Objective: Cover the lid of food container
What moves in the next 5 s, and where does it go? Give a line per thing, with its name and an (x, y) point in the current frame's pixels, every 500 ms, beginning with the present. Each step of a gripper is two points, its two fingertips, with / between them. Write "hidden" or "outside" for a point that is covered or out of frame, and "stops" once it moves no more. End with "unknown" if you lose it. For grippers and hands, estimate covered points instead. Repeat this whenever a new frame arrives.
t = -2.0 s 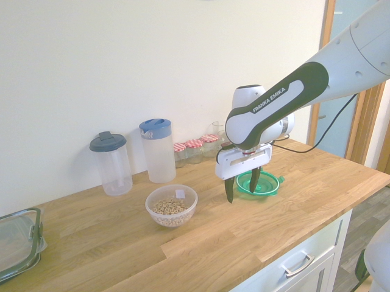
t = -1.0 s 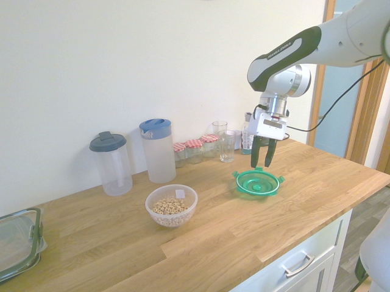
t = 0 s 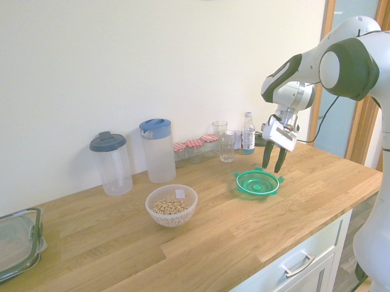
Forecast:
green plastic container lid: (258, 183) (258, 183) (258, 183) (257, 183) (256, 183) (255, 184) (257, 169) (262, 140) (256, 122) (242, 114) (220, 133)
robot gripper: (264, 169)/(276, 173) (260, 172)/(272, 176) (256, 175)/(268, 180) (257, 178)/(266, 181) (259, 181)/(264, 182) (260, 183)/(263, 184) (263, 167)/(265, 168) (268, 136)/(270, 135) (262, 115)/(263, 113) (246, 104)/(248, 101) (217, 124)/(219, 121)

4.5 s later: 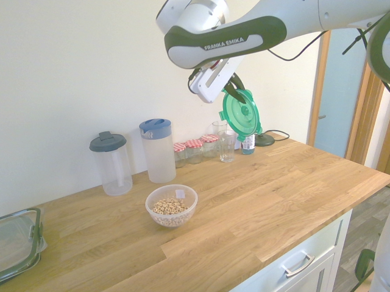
green plastic container lid: (241, 113) (218, 135) (195, 156) (180, 169) (180, 169) (177, 174) (176, 177) (175, 180) (174, 181) (170, 185) (169, 190)
robot gripper: (245, 103)/(247, 100) (214, 126)/(217, 123) (184, 149)/(186, 145) (166, 162)/(169, 158) (167, 163)/(169, 159) (164, 170)/(166, 166) (162, 174)/(164, 169) (161, 177)/(163, 172) (160, 178)/(162, 174) (157, 184)/(159, 179) (153, 195)/(158, 178)

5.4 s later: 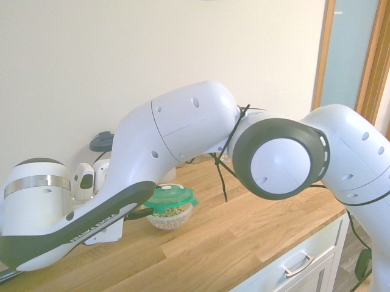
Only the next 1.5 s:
robot gripper: (153, 211)/(161, 178) (157, 215)/(165, 182) (182, 195)/(195, 169) (209, 173)/(226, 155)

